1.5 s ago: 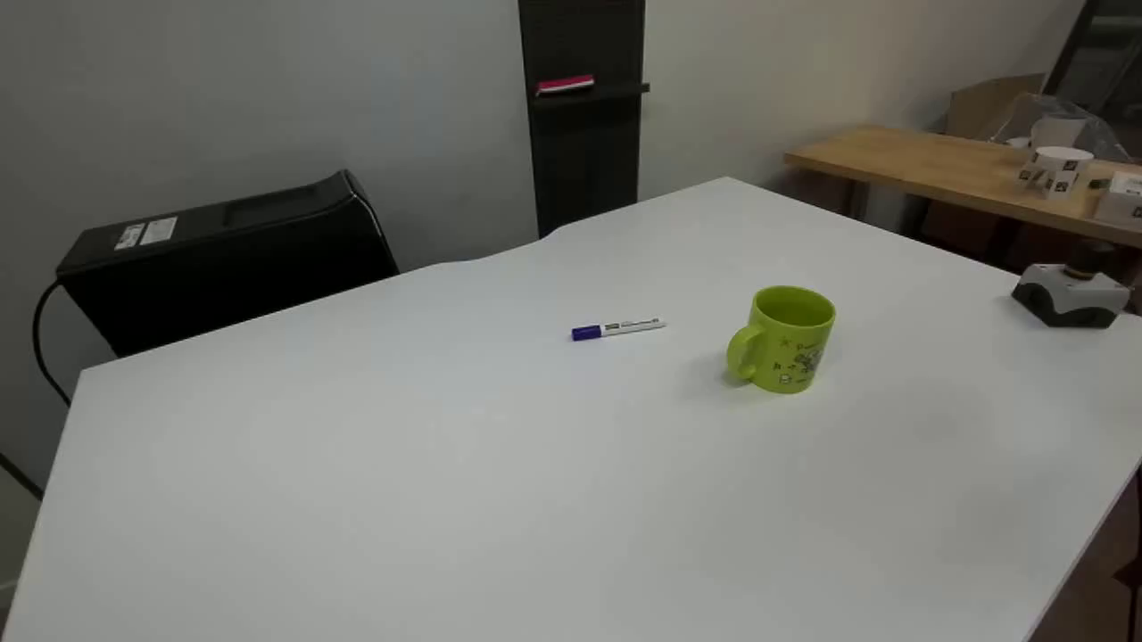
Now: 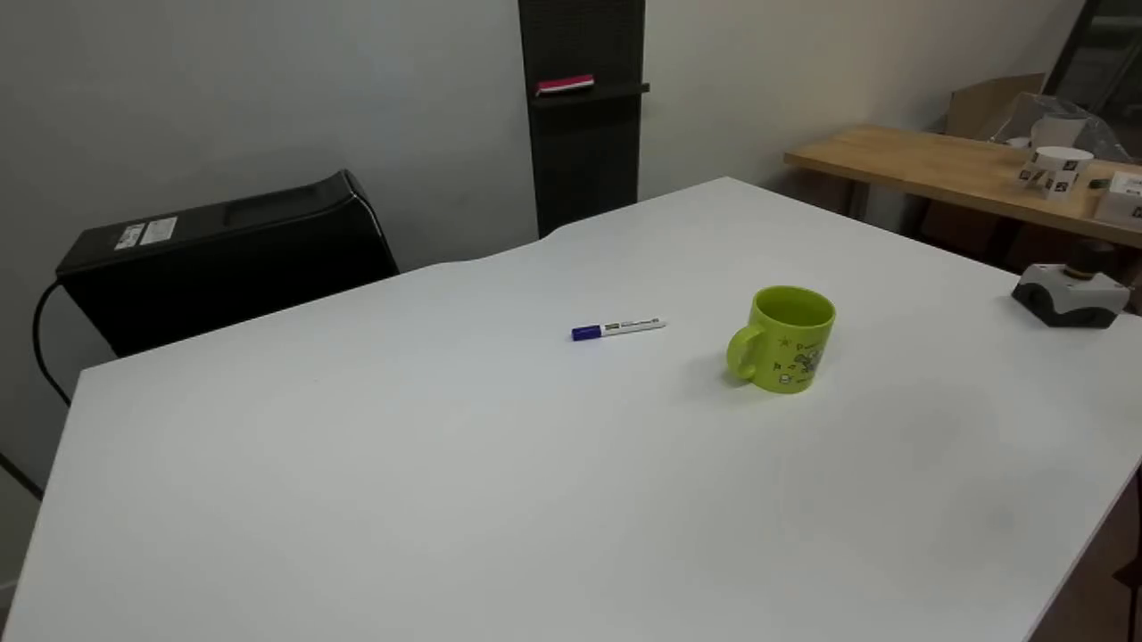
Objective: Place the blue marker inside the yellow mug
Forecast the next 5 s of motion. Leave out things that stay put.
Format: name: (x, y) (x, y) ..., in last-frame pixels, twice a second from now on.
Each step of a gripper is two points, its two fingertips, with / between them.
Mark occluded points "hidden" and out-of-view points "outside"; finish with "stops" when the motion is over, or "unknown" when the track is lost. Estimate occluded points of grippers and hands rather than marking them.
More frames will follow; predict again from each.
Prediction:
gripper: outside (1088, 5)/(1037, 8) (935, 86)/(926, 95) (902, 82)/(944, 88) (895, 27)/(956, 43) (894, 26)/(958, 41) (894, 26)/(958, 42) (867, 76)/(914, 102) (812, 148)/(845, 178) (744, 164)/(770, 192) (717, 162)/(750, 186)

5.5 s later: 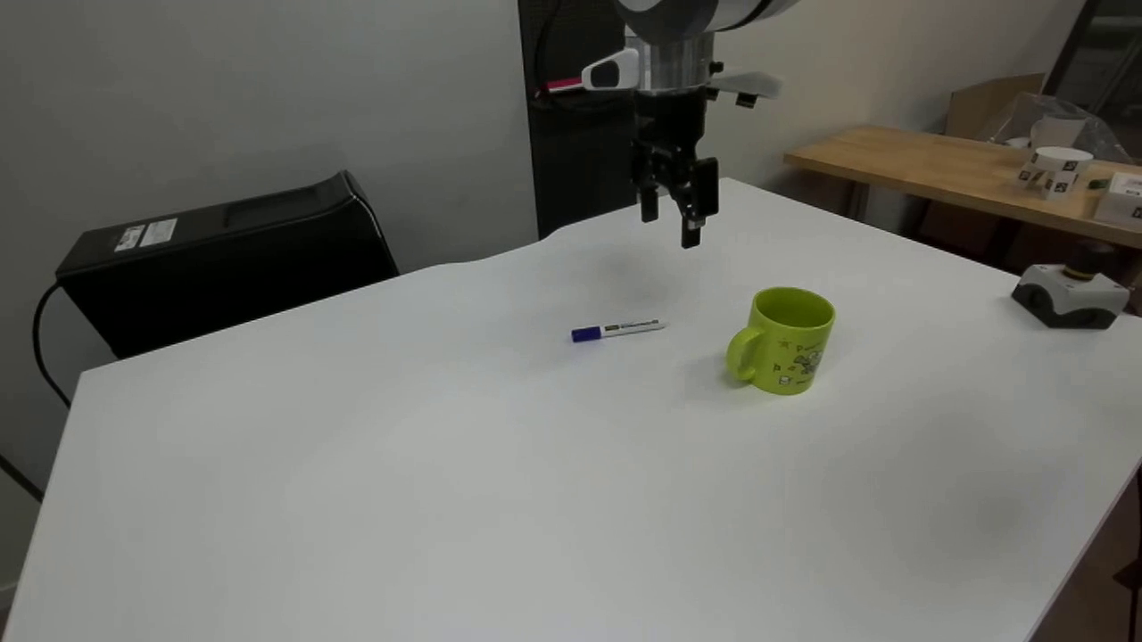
blue-capped white marker: (617, 330) (617, 330) (617, 330) (617, 330) (617, 330) (617, 330) (617, 330) (617, 330) (617, 328) (625, 307) (627, 259)
gripper: (652, 220)/(689, 244) (668, 214)/(705, 237) (667, 214)/(705, 238) (668, 232)/(706, 255) (665, 265)/(704, 289) (649, 283)/(683, 311) (630, 299)/(660, 330) (626, 314)/(652, 344) (636, 316)/(648, 329) (656, 300)/(661, 306) (656, 252)/(662, 257)

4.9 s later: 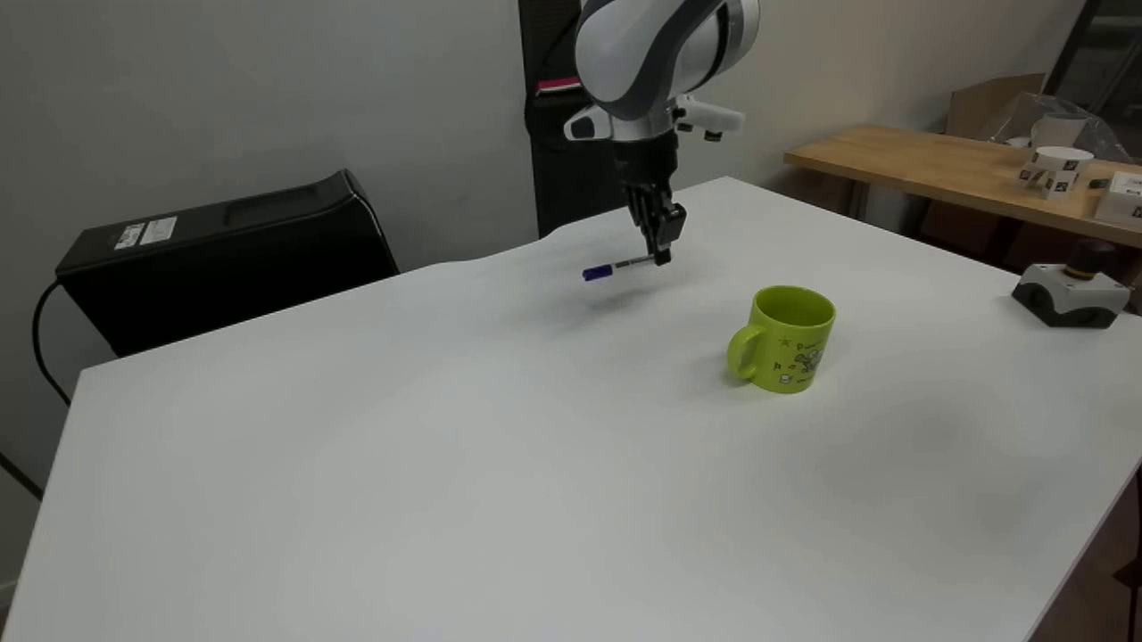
blue-capped white marker: (626, 264) (635, 225) (665, 183) (706, 151) (765, 165) (828, 184) (849, 205) (824, 229) (793, 258) (778, 273) (767, 284)
gripper: (657, 260)/(662, 265) (665, 212)/(672, 215) (688, 156)/(697, 158) (726, 106)/(737, 105) (776, 117)/(790, 115) (845, 139)/(861, 137) (868, 167)/(885, 165) (831, 193)/(846, 193) (802, 222)/(816, 222) (784, 234)/(797, 233) (771, 245)/(784, 245)

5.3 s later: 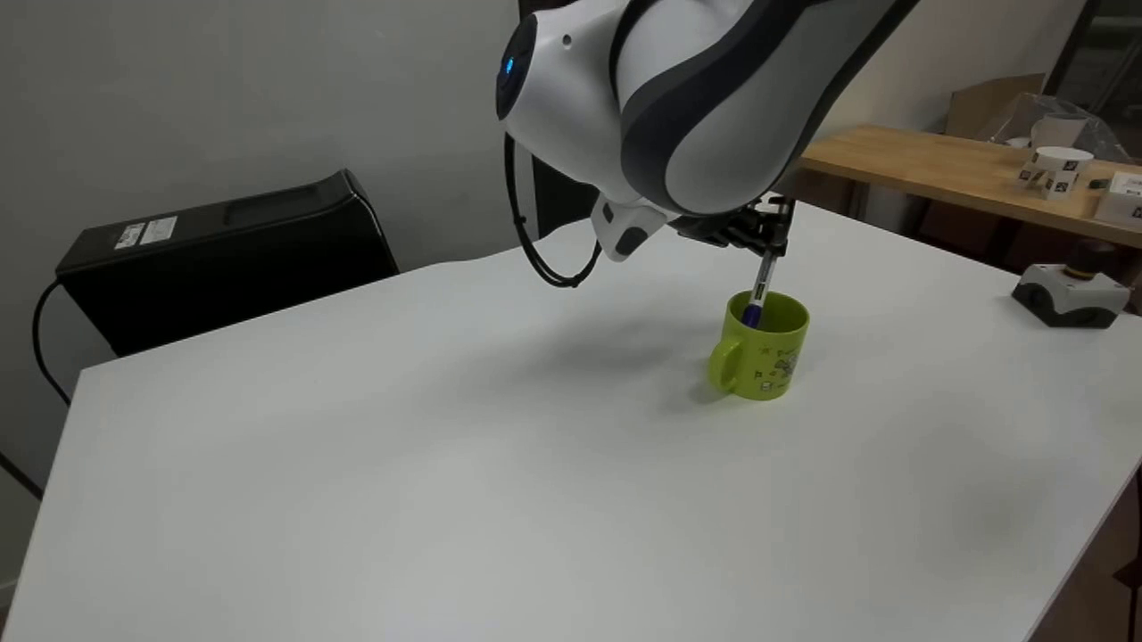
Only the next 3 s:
blue-capped white marker: (760, 291) (762, 306) (765, 321) stops
gripper: (764, 251)/(778, 250) (759, 267)/(778, 266) (716, 259)/(769, 258) (633, 227)/(696, 235) (543, 245)/(609, 262) (505, 293)/(585, 303) (543, 332)/(628, 324)

